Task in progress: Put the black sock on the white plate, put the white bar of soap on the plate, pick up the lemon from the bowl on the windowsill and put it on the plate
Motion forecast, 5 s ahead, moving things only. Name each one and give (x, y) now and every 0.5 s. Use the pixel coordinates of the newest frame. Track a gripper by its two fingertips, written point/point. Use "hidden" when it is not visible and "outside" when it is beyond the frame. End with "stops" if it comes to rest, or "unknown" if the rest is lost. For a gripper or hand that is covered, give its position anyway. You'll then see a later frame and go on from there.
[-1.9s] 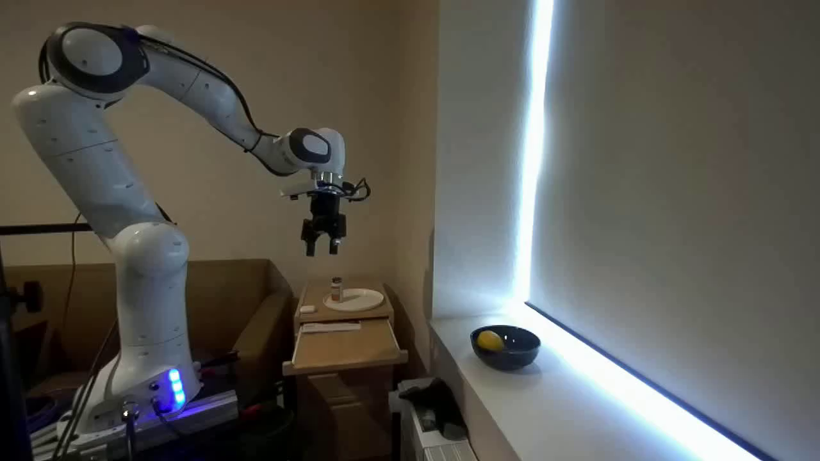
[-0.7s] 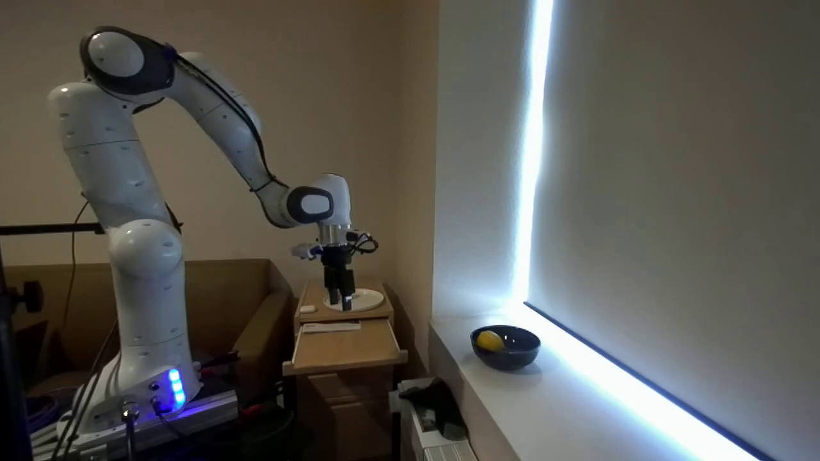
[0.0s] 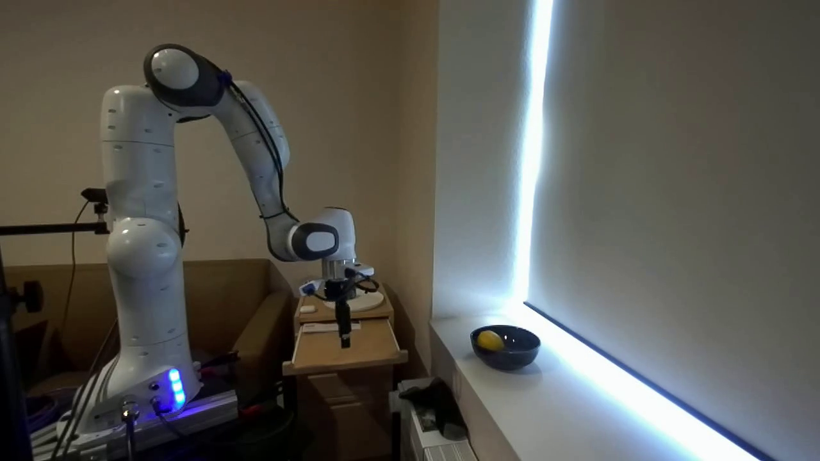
black sock: (437, 405) (437, 405) (437, 405) (437, 405) (437, 405) (437, 405) (437, 405) (437, 405) (434, 406) (430, 396) (406, 347)
gripper: (347, 346)/(343, 336) (365, 373)/(370, 358) (372, 376)/(379, 360) (412, 385)/(420, 366) (419, 390)/(426, 371) (421, 397)/(423, 381) (422, 401)/(426, 384) (423, 401)/(425, 393) (413, 406)/(413, 405) (419, 379)/(419, 379) (405, 325)/(405, 324)

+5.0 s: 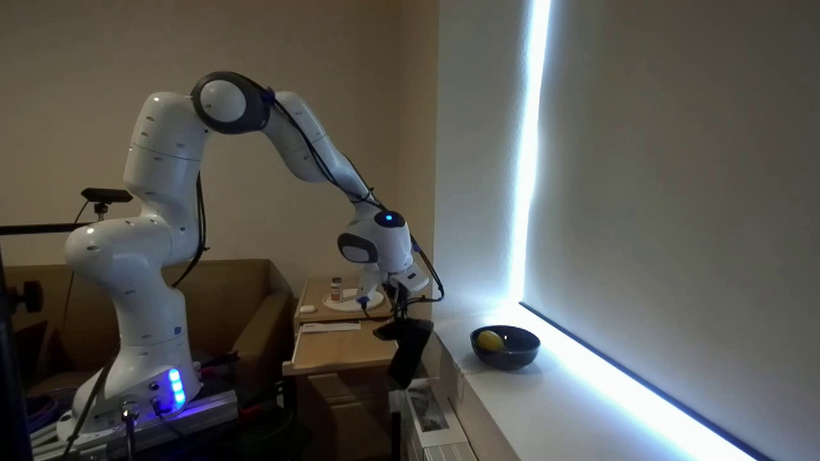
black sock: (406, 347) (392, 321) (378, 295) (372, 276) (367, 262) (367, 264) (366, 267) (363, 270) (360, 273) (364, 283) (359, 283)
gripper: (405, 325)/(405, 324) (395, 313)/(395, 313) (367, 260)/(367, 260) (368, 258)/(367, 258) (362, 242)/(362, 242) (363, 246)/(363, 246) (359, 250)/(358, 250) (358, 256)/(358, 256) (356, 256)/(356, 255) (364, 273)/(364, 273) (358, 272)/(358, 271)

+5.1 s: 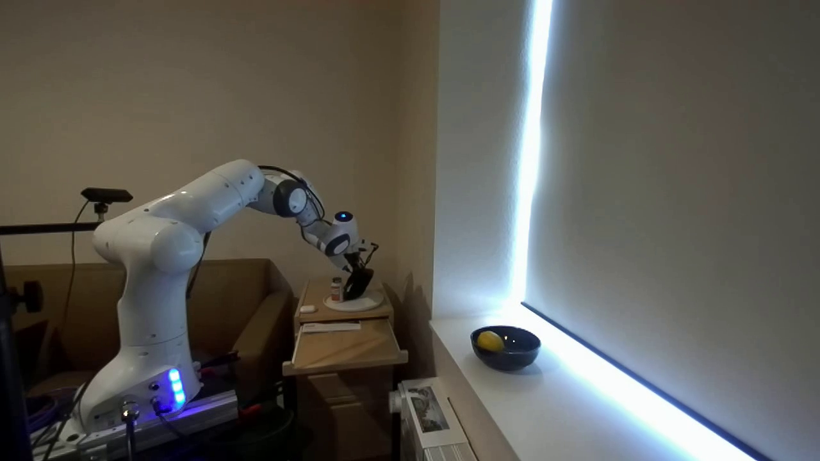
gripper: (356, 272)/(356, 271) (357, 276)/(355, 274) (361, 274)/(355, 267) (353, 251)/(345, 242) (336, 250)/(328, 241) (326, 267)/(318, 260) (311, 284)/(300, 279) (315, 296)/(308, 290) (313, 301)/(307, 295) (310, 311)/(306, 304) (310, 311)/(307, 305)

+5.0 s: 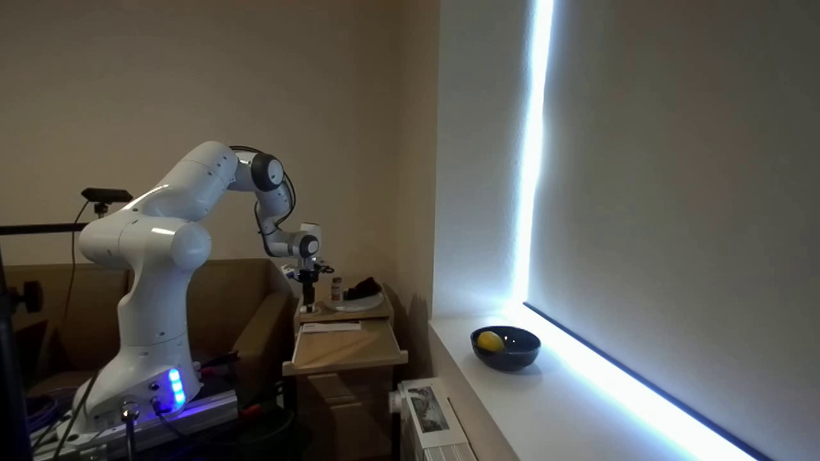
white bar of soap: (307, 309) (307, 309) (317, 301) (327, 294) (332, 296) (343, 298) (350, 295) (362, 288) (365, 291) (368, 295) (370, 298)
gripper: (310, 311)/(307, 305) (309, 312)/(307, 309) (314, 310)/(311, 307) (330, 295)/(328, 292) (333, 298)/(333, 295) (344, 301)/(348, 297) (349, 296)/(354, 291) (359, 290)/(365, 285) (363, 293)/(370, 288) (366, 299)/(373, 294) (366, 300)/(376, 294)

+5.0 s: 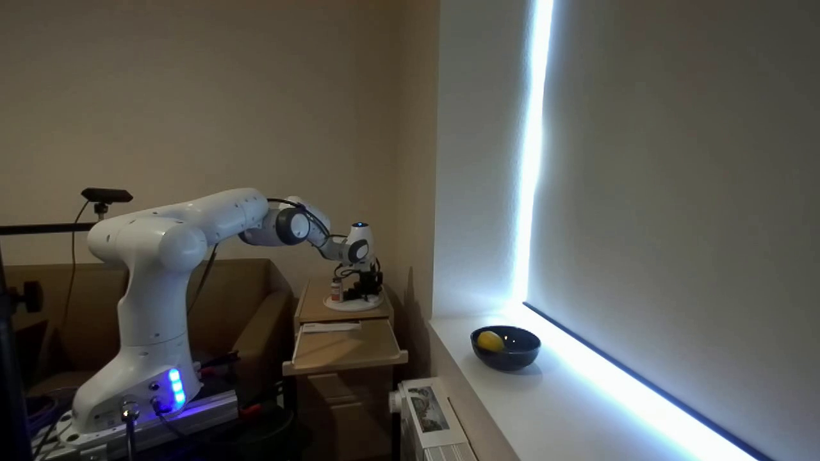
gripper: (366, 300)/(376, 294) (365, 292)/(380, 286) (362, 279)/(377, 279) (367, 280)/(384, 281) (368, 281)/(384, 281) (363, 300)/(381, 304) (355, 333)/(380, 339) (350, 342)/(379, 350) (357, 338)/(384, 346) (412, 319)/(440, 327) (432, 307)/(458, 316)

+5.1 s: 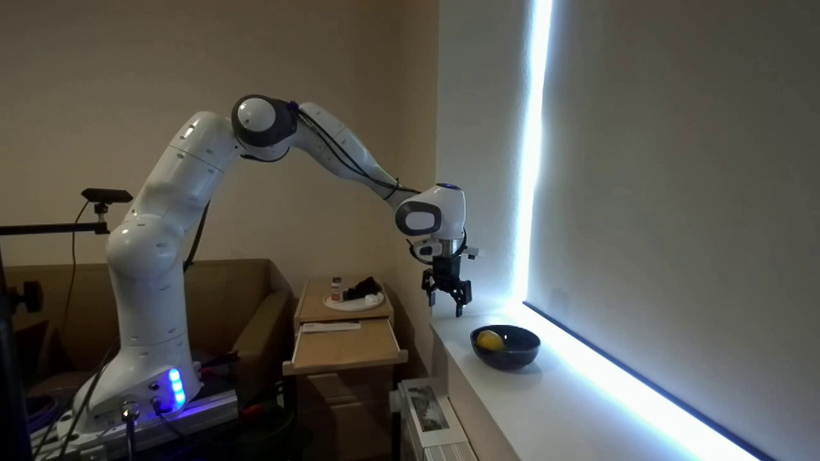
gripper: (433, 307)/(459, 316) (466, 304)/(486, 316) (475, 314)/(494, 327) (483, 335)/(497, 349) (480, 333)/(495, 347) (479, 334)/(494, 349) (483, 333)/(492, 343) (485, 333)/(492, 341) (481, 334)/(494, 349) (484, 333)/(495, 351) (486, 328)/(497, 346)

